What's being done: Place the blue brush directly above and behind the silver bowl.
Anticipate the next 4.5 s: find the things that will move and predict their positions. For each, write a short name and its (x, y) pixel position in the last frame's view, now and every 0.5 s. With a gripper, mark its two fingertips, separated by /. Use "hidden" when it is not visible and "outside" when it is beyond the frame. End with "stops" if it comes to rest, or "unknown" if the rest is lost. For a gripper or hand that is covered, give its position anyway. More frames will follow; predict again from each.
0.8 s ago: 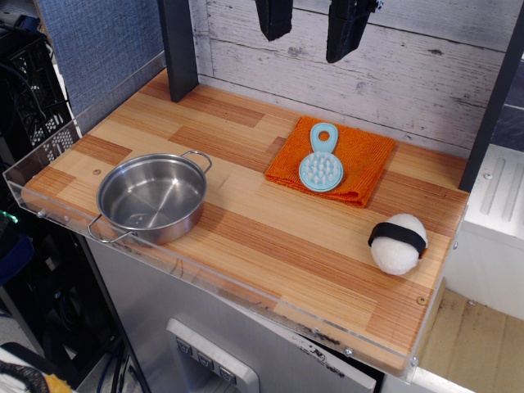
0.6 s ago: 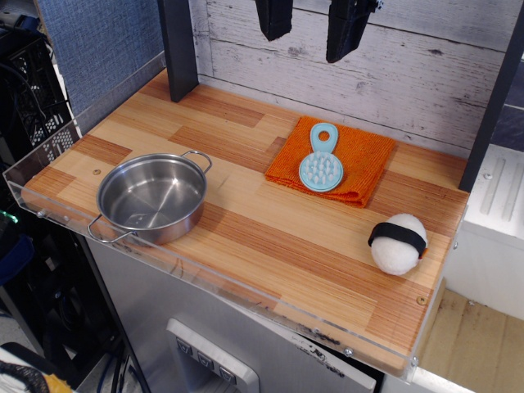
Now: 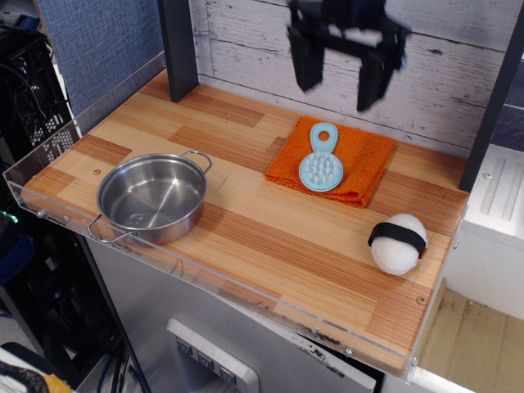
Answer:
light blue brush: (322, 160) (322, 160) (326, 160) (329, 160) (318, 138) (270, 93) (182, 97) (170, 105) (184, 119) (192, 123)
black robot gripper: (310, 88)/(364, 109) (306, 140)/(355, 165) (305, 153)/(351, 176) (304, 165)/(347, 187) (290, 151)/(332, 171) (241, 110)/(283, 127) (153, 110)/(187, 129) (140, 115)/(169, 134) (156, 129)/(183, 146) (166, 134)/(190, 151)

